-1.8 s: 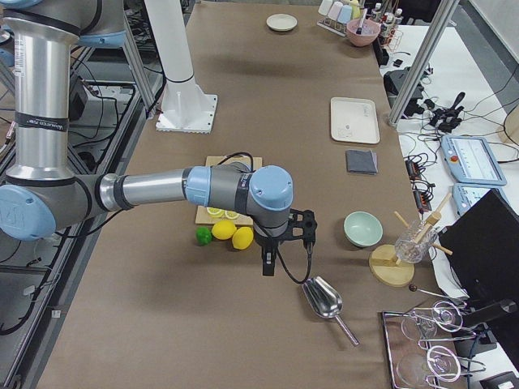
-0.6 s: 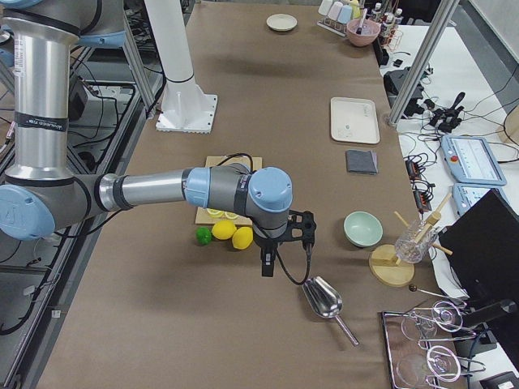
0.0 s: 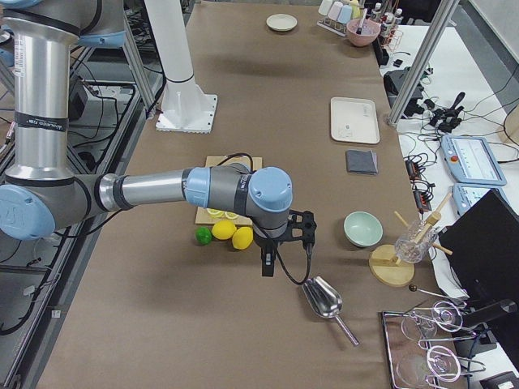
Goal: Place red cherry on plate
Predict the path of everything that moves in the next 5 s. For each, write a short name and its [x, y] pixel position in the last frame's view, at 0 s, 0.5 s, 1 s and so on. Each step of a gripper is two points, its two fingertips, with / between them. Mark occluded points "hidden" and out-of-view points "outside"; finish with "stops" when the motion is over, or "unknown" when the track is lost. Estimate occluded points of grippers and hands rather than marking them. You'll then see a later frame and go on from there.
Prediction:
robot's left gripper: outside outside outside outside outside outside/[280, 4] [277, 1]/[276, 7] [274, 7]/[274, 13] [272, 8]/[271, 15] stops
robot's right gripper: [269, 240]/[268, 270] [269, 239]/[268, 270] [269, 238]/[269, 269] [271, 236]/[271, 267] [273, 231]/[274, 262] stops

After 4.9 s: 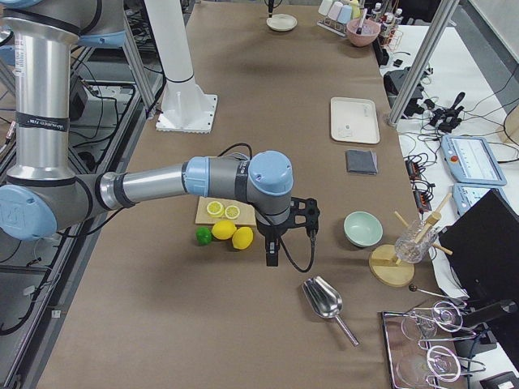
round cream plate: [281, 23] [282, 22] [282, 21] [283, 22] [284, 22] [284, 23] [284, 24] [283, 26] [285, 29] [292, 37] [300, 46]
robot's left gripper: [271, 10]/[270, 17] [270, 11]/[269, 18] [271, 12]/[269, 18] [274, 12]/[272, 18] [278, 12]/[276, 18] [278, 12]/[276, 19] [276, 16]/[275, 19] [277, 18]/[277, 18] [285, 18]/[285, 18] [301, 14]/[301, 15] [306, 28]/[307, 28]

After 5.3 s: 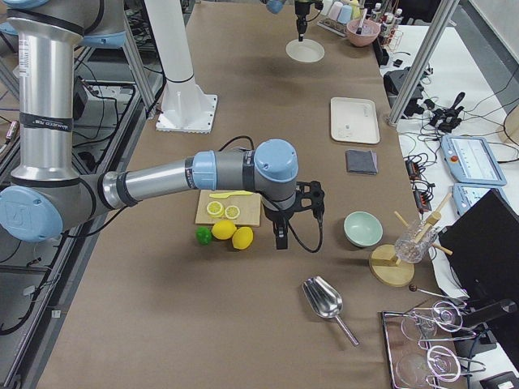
round cream plate: [305, 51] [295, 72] [285, 94] [281, 106] [281, 108] stops
dark red cherry pair: hidden hidden hidden [251, 173] [251, 173] [251, 173] [251, 173] [251, 173] [251, 173] [251, 171] [259, 148]
robot's left gripper: [301, 42]/[301, 42] [288, 71]/[289, 71] [277, 90]/[277, 90] [275, 98]/[275, 98] [275, 98]/[276, 100] [280, 87]/[285, 93] [285, 82]/[290, 88] [286, 82]/[291, 88] [286, 82]/[291, 88] stops
robot's right gripper: [279, 216]/[282, 245] [291, 194]/[295, 221] [300, 165]/[302, 189] [293, 148]/[295, 169] [285, 142]/[287, 163] [274, 145]/[275, 164] [259, 156]/[258, 173] [250, 161]/[248, 177] [251, 169]/[249, 178] [251, 171]/[251, 175] [258, 150]/[257, 154]

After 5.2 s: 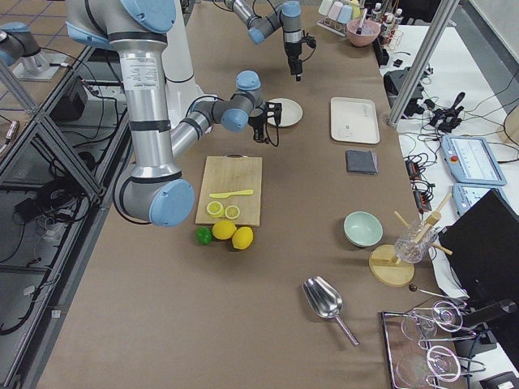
dark red cherry pair: [262, 141] [270, 118] [272, 112] [274, 110] [274, 109] [273, 111] [273, 112] hidden hidden hidden [272, 112]
robot's left gripper: [292, 77]/[297, 83] [301, 68]/[305, 75] [304, 65]/[308, 72] [304, 64]/[308, 72] [304, 65]/[308, 72] [308, 63]/[310, 70] [316, 46]/[317, 54] [313, 21]/[313, 29] outside outside outside
robot's right gripper: [261, 141]/[261, 145] [270, 117]/[270, 121] [271, 106]/[271, 109] [274, 106]/[274, 110] [276, 106]/[276, 112] [281, 94]/[279, 109] [287, 98]/[284, 112] [295, 146]/[298, 162] [290, 205]/[297, 228] [279, 251]/[283, 280] [274, 255]/[277, 285]

